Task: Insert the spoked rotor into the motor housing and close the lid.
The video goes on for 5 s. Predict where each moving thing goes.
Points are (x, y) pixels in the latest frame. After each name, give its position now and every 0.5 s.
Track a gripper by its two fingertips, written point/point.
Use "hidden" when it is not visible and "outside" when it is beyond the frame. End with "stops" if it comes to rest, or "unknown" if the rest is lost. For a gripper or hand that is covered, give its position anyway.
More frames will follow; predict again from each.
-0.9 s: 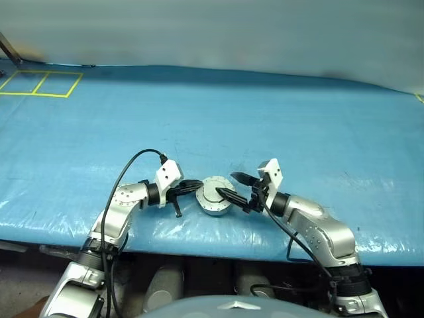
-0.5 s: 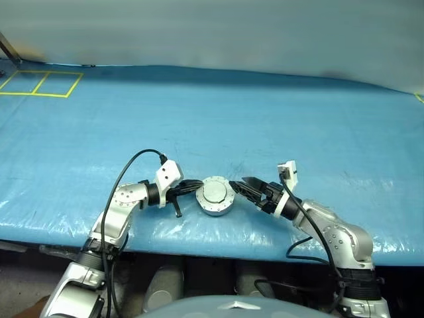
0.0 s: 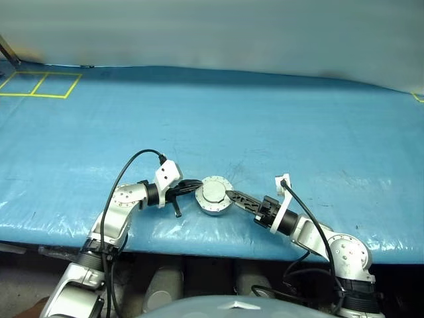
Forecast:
round silver motor housing: (215, 195) (211, 196) (220, 175) (229, 153) (222, 138) (204, 147) (203, 152) (195, 158) (169, 137) (153, 134) (160, 134)
left gripper: (201, 181)/(203, 184) (200, 180)/(203, 183) (197, 173)/(202, 176) (195, 165)/(201, 170) (198, 148)/(203, 148) (200, 152)/(206, 140) (202, 153)/(208, 140) (195, 158)/(199, 146) (171, 136)/(170, 125) (151, 134)/(150, 120) (102, 129)/(129, 121)
right gripper: (225, 191)/(229, 192) (225, 197)/(228, 201) (233, 177)/(235, 182) (242, 157)/(242, 163) (237, 142)/(238, 151) (221, 150)/(223, 159) (220, 153)/(224, 161) (225, 144)/(227, 152) (228, 153)/(233, 155) (229, 157)/(237, 158) (234, 156)/(247, 152)

